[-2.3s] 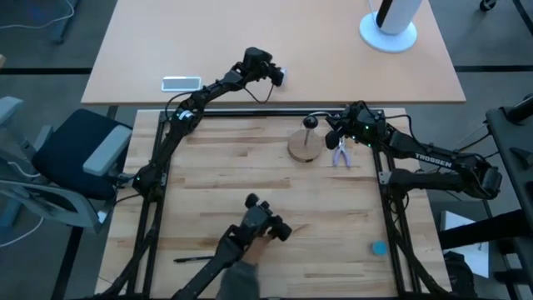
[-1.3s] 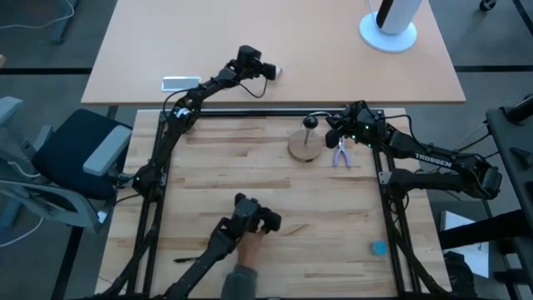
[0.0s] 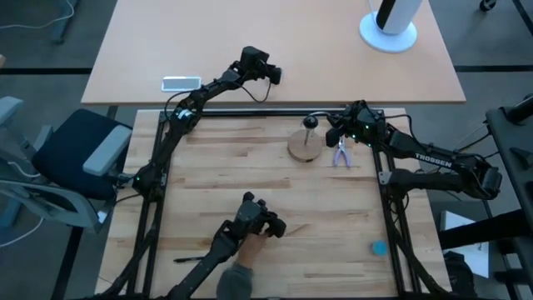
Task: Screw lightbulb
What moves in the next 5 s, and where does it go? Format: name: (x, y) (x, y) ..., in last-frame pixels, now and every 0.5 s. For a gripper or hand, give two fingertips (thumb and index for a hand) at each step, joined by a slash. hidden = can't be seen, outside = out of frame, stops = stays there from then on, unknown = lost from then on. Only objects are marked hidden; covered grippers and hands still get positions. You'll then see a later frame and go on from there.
white light bulb: (276, 74) (274, 73) (278, 76) (279, 76) (275, 74) (276, 73) (284, 75) (286, 75) (280, 74) (278, 74) (287, 76)
hand on the left: (268, 233)/(264, 225) (264, 230)/(261, 222) (263, 230)/(260, 221) (265, 231)/(261, 221) (268, 233)/(264, 221) (271, 235)/(266, 221) (273, 235)/(269, 222) (270, 235)/(267, 224) (266, 236)/(262, 226) (260, 233)/(255, 225) (258, 234)/(252, 226)
hand on the right: outside outside outside outside outside outside outside outside outside (346, 253)/(353, 245) (334, 232)/(338, 222)
robot's left gripper: (275, 67)/(279, 69) (269, 67)/(272, 67) (270, 67)/(272, 68) (273, 65)/(273, 65) (270, 61)/(272, 62) (270, 68)/(273, 67) (271, 68)/(274, 67) (274, 69)/(277, 69) (281, 58)/(283, 58) (268, 63)/(271, 65) (264, 65)/(267, 67)
robot's right gripper: (327, 117)/(328, 117) (327, 117)/(328, 117) (327, 117)/(328, 117) (327, 117)/(328, 117) (328, 117)/(328, 117) (326, 119)/(326, 118) (326, 119)/(326, 118) (326, 120)/(327, 119) (323, 98)/(323, 98) (315, 63)/(315, 63) (304, 52)/(305, 52)

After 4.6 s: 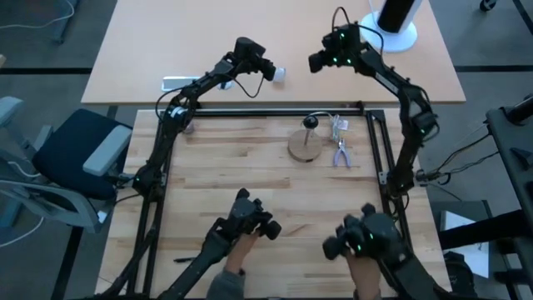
white light bulb: (278, 74) (290, 76) (287, 75) (279, 74) (281, 75) (284, 77) (282, 83) (272, 94) (262, 104) (281, 103) (293, 103)
hand on the left: (259, 232)/(253, 224) (257, 235)/(252, 227) (261, 236)/(255, 228) (260, 235)/(253, 226) (257, 232)/(250, 224) (257, 232)/(250, 224) (257, 232)/(250, 224) (250, 239)/(243, 231) (244, 246)/(236, 238) (242, 261)/(237, 252) (247, 262)/(242, 253)
hand on the right: (346, 253)/(353, 245) (331, 227)/(335, 217) (326, 222)/(330, 214) (321, 223)/(325, 216) (310, 223)/(316, 217) (307, 227)/(312, 220) (311, 227)/(316, 219) (319, 226)/(325, 218) (327, 225)/(333, 217) (337, 242)/(343, 235) (344, 244)/(349, 237)
robot's left gripper: (269, 62)/(272, 64) (266, 67)/(269, 69) (274, 66)/(276, 69) (272, 65)/(275, 67) (271, 64)/(271, 64) (272, 65)/(272, 65) (272, 65)/(272, 65) (272, 65)/(272, 65) (268, 84)/(268, 84) (268, 104)/(268, 104) (272, 99)/(272, 99)
robot's right gripper: (313, 58)/(314, 58) (302, 54)/(302, 54) (300, 61)/(300, 61) (297, 66)/(297, 66) (287, 67)/(287, 67) (285, 71)/(285, 71) (284, 73)/(284, 73) (282, 75)/(282, 75) (295, 62)/(295, 62) (300, 53)/(300, 53) (310, 62)/(310, 62)

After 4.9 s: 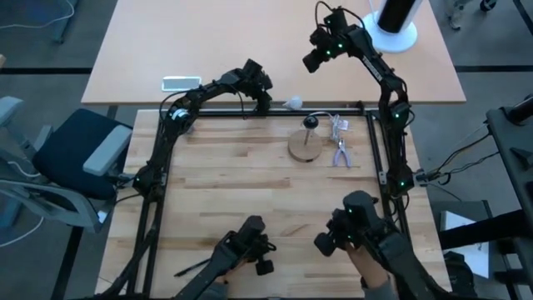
white light bulb: (293, 103) (293, 103) hidden hidden hidden hidden (273, 99) (275, 103) (279, 102) (288, 102) (292, 104)
hand on the left: (247, 261)/(241, 253) (251, 265)/(245, 257) (251, 266)/(246, 257) (251, 267)/(247, 257) (252, 268)/(247, 257) outside outside (232, 282)/(225, 273) (246, 262)/(240, 252) (251, 264)/(245, 253) (255, 267)/(248, 255)
hand on the right: (345, 244)/(351, 238) (339, 244)/(344, 237) (337, 245)/(342, 238) (334, 246)/(340, 238) (332, 247)/(338, 239) outside outside (328, 258)/(335, 252) (328, 242)/(334, 235) (327, 247)/(333, 239) (328, 253)/(333, 244)
robot's left gripper: (272, 100)/(272, 100) (276, 101)/(276, 101) (281, 104)/(281, 104) (282, 103)/(282, 103) (288, 86)/(288, 86) (267, 82)/(267, 82) (257, 95)/(257, 95) (268, 93)/(268, 93) (273, 101)/(273, 101) (279, 102)/(279, 102) (286, 107)/(286, 107)
robot's right gripper: (308, 57)/(308, 57) (306, 89)/(306, 89) (298, 99)/(298, 99) (292, 103)/(292, 103) (288, 98)/(288, 98) (316, 67)/(316, 67) (300, 71)/(300, 71) (292, 68)/(292, 68) (295, 84)/(295, 84) (292, 93)/(292, 93) (292, 102)/(292, 102)

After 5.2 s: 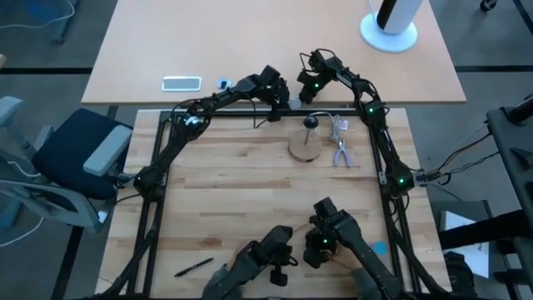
white light bulb: (293, 104) (297, 98) (289, 114) (279, 135) (277, 144) stops
hand on the right: (327, 255)/(332, 246) (333, 255)/(338, 247) (344, 253)/(349, 245) (356, 250)/(361, 242) (331, 268)/(337, 262) (291, 294)/(300, 290) outside outside outside outside outside
robot's left gripper: (289, 107)/(289, 107) (294, 103)/(294, 103) (285, 110)/(285, 110) (269, 126)/(269, 126) (256, 139)/(256, 139) (248, 136)/(248, 136) (231, 149)/(231, 149) (243, 150)/(243, 150) (213, 155)/(213, 155) (207, 167)/(207, 167) (209, 155)/(209, 155)
robot's right gripper: (292, 104)/(292, 104) (292, 91)/(292, 91) (295, 101)/(295, 101) (302, 98)/(302, 98) (316, 75)/(316, 75) (293, 116)/(293, 116) (334, 176)/(334, 176) (259, 100)/(259, 100) (319, 150)/(319, 150) (359, 160)/(359, 160) (369, 159)/(369, 159)

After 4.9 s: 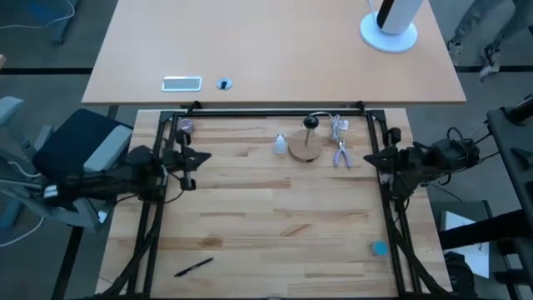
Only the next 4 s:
white tower fan with round base: (391, 22) (391, 22) (391, 22) (391, 22) (391, 22) (391, 22) (367, 23) (324, 23) (284, 22)
hand with wristwatch: outside outside outside outside outside (413, 21)/(409, 33) (388, 20)/(384, 34) (346, 19)/(342, 33) (307, 17)/(303, 31)
robot's left gripper: (213, 156)/(213, 156) (200, 161)/(200, 161) (208, 165)/(208, 165) (211, 166)/(211, 166) (216, 169)/(216, 169) (219, 172)/(219, 172) (220, 175)/(220, 175) stops
robot's right gripper: (364, 158)/(364, 158) (368, 166)/(368, 166) (346, 180)/(346, 180) (342, 202)/(342, 202) (339, 193)/(339, 193) stops

